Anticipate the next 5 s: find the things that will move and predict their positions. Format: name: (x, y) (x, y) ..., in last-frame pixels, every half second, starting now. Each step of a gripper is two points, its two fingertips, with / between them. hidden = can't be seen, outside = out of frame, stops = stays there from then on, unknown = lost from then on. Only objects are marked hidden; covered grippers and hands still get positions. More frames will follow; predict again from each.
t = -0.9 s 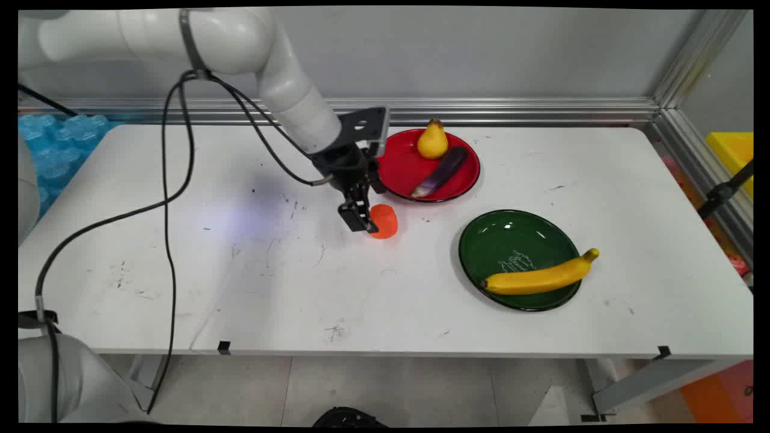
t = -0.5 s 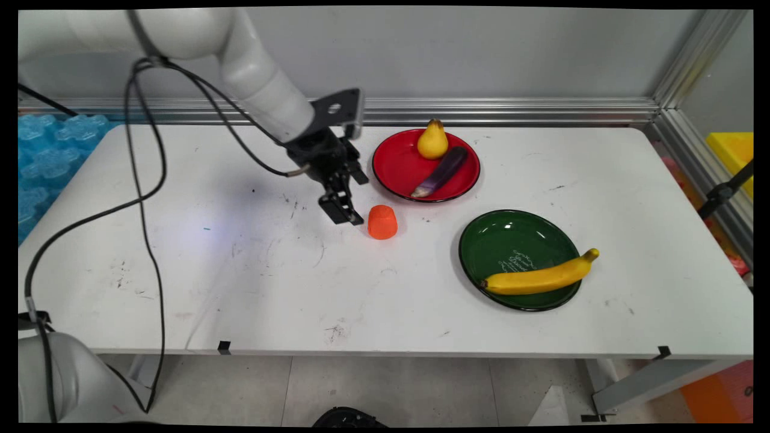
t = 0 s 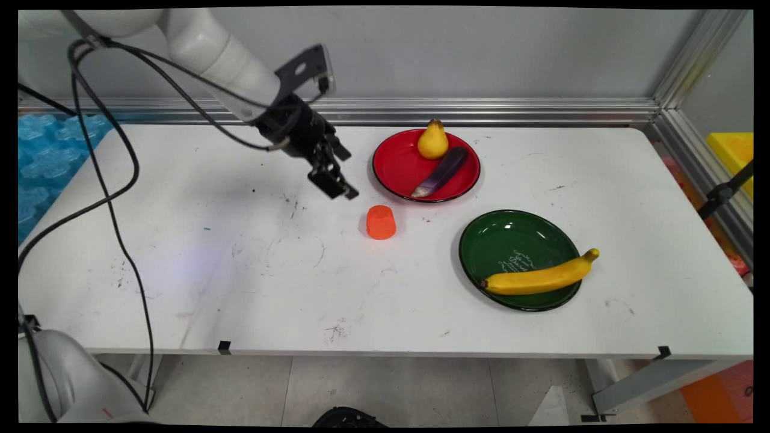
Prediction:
purple eggplant: (440, 172) (440, 172) (440, 172) (440, 172) (440, 172) (440, 172) (442, 172) (442, 169) (436, 158) (429, 149) (409, 176)
black robot gripper: (354, 196)/(348, 158) (376, 152)/(382, 144) (400, 142)/(404, 135) (424, 149)/(423, 140) (442, 160)/(433, 147) (454, 172)/(439, 156) (458, 179)/(441, 163) (449, 174)/(438, 163) (440, 162)/(430, 152) (428, 153)/(421, 143) (400, 185)/(400, 172)

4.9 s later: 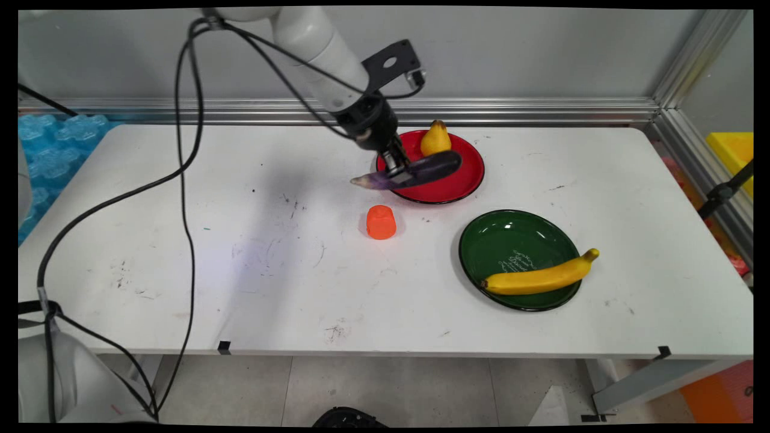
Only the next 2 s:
purple eggplant: (410, 172) (398, 202) (395, 233) (395, 257) (398, 271)
black robot gripper: (403, 182)/(402, 168) (383, 210)/(391, 195) (380, 239)/(390, 225) (384, 264)/(392, 250) (387, 284)/(401, 257)

